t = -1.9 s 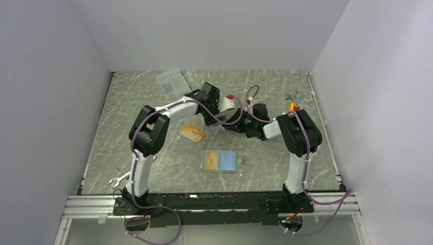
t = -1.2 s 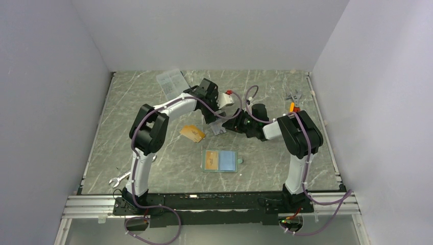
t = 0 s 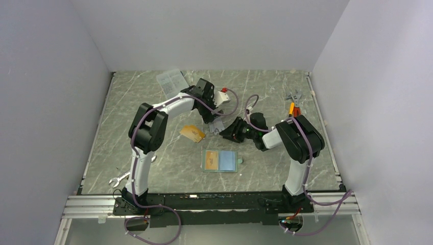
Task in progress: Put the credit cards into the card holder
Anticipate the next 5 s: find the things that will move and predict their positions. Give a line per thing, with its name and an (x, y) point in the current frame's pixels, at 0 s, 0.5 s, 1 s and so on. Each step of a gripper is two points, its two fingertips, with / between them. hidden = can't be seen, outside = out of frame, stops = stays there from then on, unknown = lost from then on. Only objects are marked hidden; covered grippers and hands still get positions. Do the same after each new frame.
silver credit card: (217, 127) (217, 127) (216, 128) (216, 131) (216, 130) (217, 128) (219, 123) (220, 115) (216, 114) (214, 112) (212, 111)
robot's left gripper: (206, 107)/(213, 121) (208, 113)/(214, 128) (205, 112)/(212, 125) (204, 118)/(210, 133) (202, 117)/(208, 131) (202, 111)/(211, 120) (207, 125)/(216, 125) (211, 125)/(217, 122) (210, 118)/(214, 114) (212, 115)/(213, 113) (211, 113)/(211, 113)
robot's right gripper: (220, 134)/(223, 136) (220, 132)/(223, 135) (220, 132)/(223, 135) (222, 136)/(223, 136) (223, 135)/(223, 135) (224, 134)/(224, 134) (227, 125)/(227, 125) (228, 118)/(228, 118) (222, 118)/(222, 118) (220, 119)/(220, 119) (217, 117)/(217, 118)

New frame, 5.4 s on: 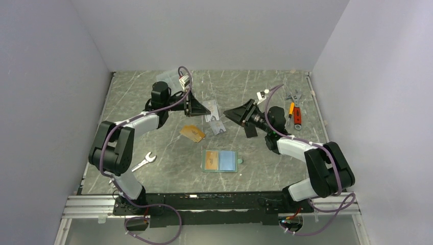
silver credit card: (212, 110) (214, 113) (213, 116) (213, 118) (213, 121) (215, 125) (219, 125) (227, 140) (235, 156) (237, 160) (236, 160)
robot's left gripper: (210, 113)/(210, 113) (214, 119)/(214, 119) (211, 121)/(211, 121) (212, 122)/(211, 122) (213, 120)/(212, 120) (213, 119)/(212, 120) (213, 120)/(212, 121) (212, 123)/(212, 126) (204, 155)/(205, 160) stops
robot's right gripper: (224, 112)/(225, 115) (218, 116)/(218, 116) (213, 120)/(213, 120) (212, 121)/(212, 121) (213, 125)/(213, 125) (213, 125)/(213, 125) (219, 124)/(219, 124) (233, 125)/(233, 126) (238, 159)/(238, 159) stops

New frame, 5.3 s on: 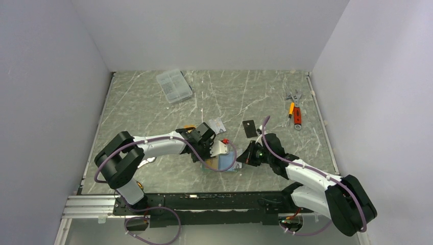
silver credit card: (235, 160) (234, 160) (232, 160) (229, 159) (225, 157) (221, 157) hidden hidden hidden hidden hidden
robot's left gripper: (202, 156)/(202, 160) (202, 156)/(202, 159) (202, 156)/(202, 159) (202, 156)/(202, 159) (200, 154)/(200, 156) (199, 150)/(200, 154) (199, 151)/(200, 154) (200, 161)/(199, 165) (206, 161)/(206, 164) stops
robot's right gripper: (237, 159)/(237, 159) (236, 159)/(236, 159) (233, 158)/(233, 158) (232, 156)/(232, 156) (224, 157)/(224, 157) (217, 157)/(218, 157) (214, 156)/(214, 156) (220, 161)/(220, 161) (226, 158)/(227, 158) stops

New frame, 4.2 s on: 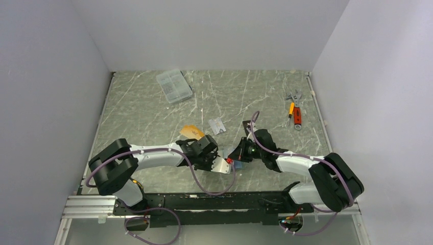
robot's left gripper: (208, 163)/(207, 167) (208, 163)/(207, 166) (209, 163)/(208, 165) (209, 163)/(208, 165) (209, 163)/(208, 165) (209, 163)/(208, 165) (209, 163)/(208, 165) (209, 164)/(208, 165) (209, 164)/(208, 165) (210, 163)/(210, 163) (219, 160)/(219, 160)

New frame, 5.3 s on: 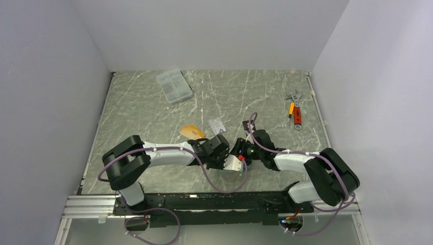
robot's left gripper: (220, 163)/(220, 164) (222, 162)/(222, 163) (221, 163)/(221, 163) (216, 161)/(216, 161) (215, 163)/(215, 163) (215, 163)/(215, 163) (215, 163)/(215, 163) (215, 162)/(215, 162) (214, 162)/(214, 162) (213, 161)/(213, 161) (210, 161)/(210, 161)
robot's right gripper: (225, 159)/(231, 162) (229, 159)/(236, 161) (235, 161)/(239, 162) (237, 162)/(238, 163) (230, 163)/(232, 164) (233, 162)/(234, 162) (230, 163)/(230, 163) (234, 160)/(234, 160) (229, 160)/(229, 160) (230, 158)/(230, 158) (226, 163)/(226, 163)

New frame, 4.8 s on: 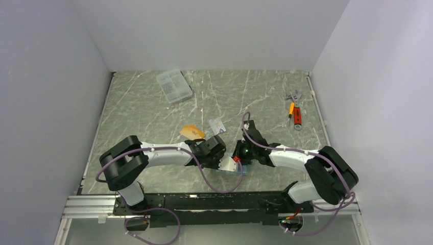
black credit card: (250, 129) (250, 129) (250, 129) (250, 129) (250, 129) (248, 129) (243, 130) stops
robot's left gripper: (213, 161)/(213, 161) (205, 151)/(205, 153) (213, 109)/(216, 127) (217, 108)/(222, 125) (222, 111)/(226, 128) (216, 114)/(221, 132) (216, 115)/(221, 132) (225, 112)/(229, 128) (232, 115)/(235, 131) stops
robot's right gripper: (229, 162)/(229, 162) (232, 153)/(235, 154) (248, 116)/(262, 125) (254, 119)/(267, 129) (253, 111)/(265, 121) (243, 118)/(254, 126) (237, 123)/(248, 130) (246, 124)/(253, 131) (245, 127)/(249, 132) stops

